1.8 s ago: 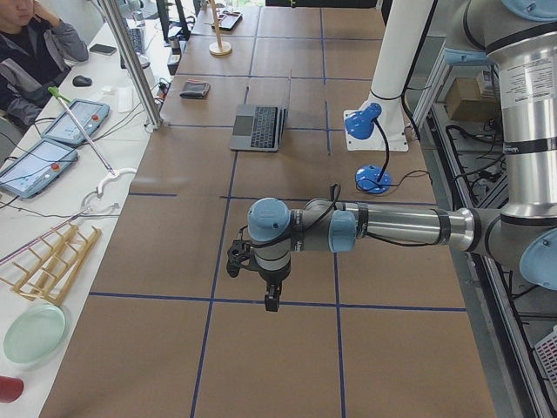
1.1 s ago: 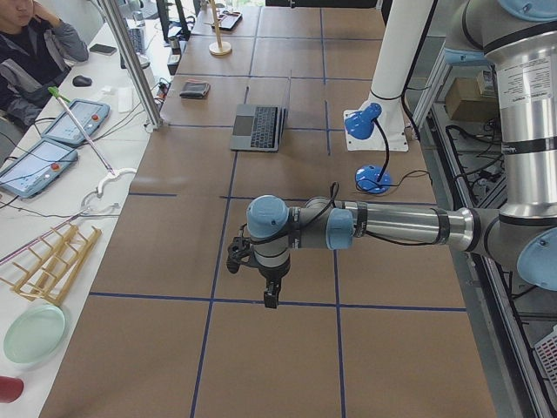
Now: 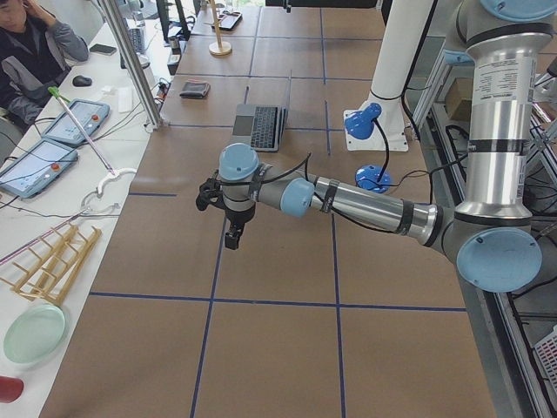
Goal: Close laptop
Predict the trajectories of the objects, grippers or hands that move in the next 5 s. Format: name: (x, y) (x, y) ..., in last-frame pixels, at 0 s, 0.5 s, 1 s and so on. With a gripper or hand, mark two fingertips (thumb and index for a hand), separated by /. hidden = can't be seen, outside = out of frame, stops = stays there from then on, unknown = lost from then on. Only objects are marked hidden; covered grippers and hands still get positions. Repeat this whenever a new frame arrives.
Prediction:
person's hand: (30, 13)/(23, 3) (35, 17)/(29, 8) (40, 22)/(35, 14) (42, 25)/(38, 17) (42, 25)/(37, 16) (34, 20)/(27, 10) (26, 16)/(18, 4) (31, 17)/(24, 7) (40, 21)/(34, 12) stops
robot's left gripper: (236, 246)/(247, 220) (245, 220)/(256, 197) (265, 193)/(273, 170) (285, 170)/(291, 148) (299, 156)/(304, 135) (308, 135)/(309, 125) (306, 123)/(306, 123) (302, 120)/(302, 120) (301, 119)/(301, 119) (298, 119)/(298, 119) (293, 120)/(293, 120)
robot's right gripper: (288, 16)/(285, 12) (287, 30)/(285, 29) (294, 41)/(292, 42) (307, 55)/(304, 57) (314, 67)/(311, 69) (312, 76)/(312, 77) (309, 81)/(309, 81) (303, 81)/(303, 81) (299, 81)/(299, 81) (293, 79)/(293, 79) (291, 78)/(291, 78)

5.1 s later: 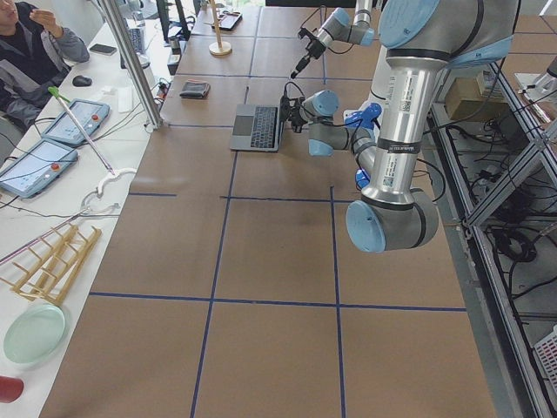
robot's left gripper: (291, 120)/(291, 120) (281, 119)/(281, 118) (274, 120)/(274, 120) (272, 122)/(272, 122) (269, 123)/(269, 123) (260, 125)/(260, 125) (252, 130)/(252, 130) (247, 142)/(247, 142) (244, 145)/(244, 138) (249, 154)/(248, 136) (258, 158)/(260, 142)
robot's right gripper: (290, 78)/(290, 78) (289, 78)/(289, 78) (284, 77)/(284, 77) (271, 81)/(271, 81) (263, 83)/(263, 83) (259, 86)/(259, 86) (255, 92)/(255, 92) (250, 102)/(250, 102) (250, 106)/(250, 105) (254, 100)/(260, 93) (261, 87)/(264, 77)

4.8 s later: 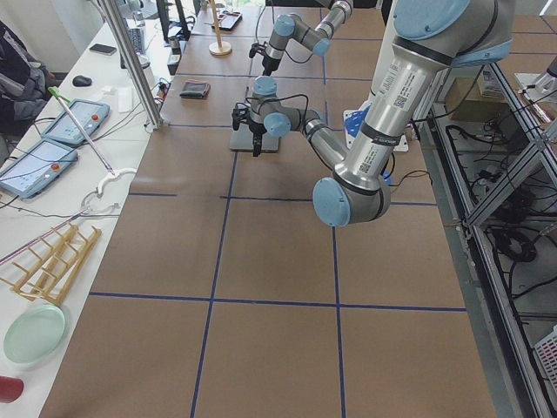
robot's left gripper: (256, 157)/(256, 140) (257, 170)/(263, 154) (250, 210)/(260, 190) (246, 252)/(256, 229) (257, 291)/(265, 262) (277, 311)/(282, 280) (284, 316)/(287, 285) stops
robot's right gripper: (259, 92)/(263, 83) (264, 70)/(265, 61) (272, 40)/(269, 32) (283, 18)/(279, 10) (292, 7)/outside stops

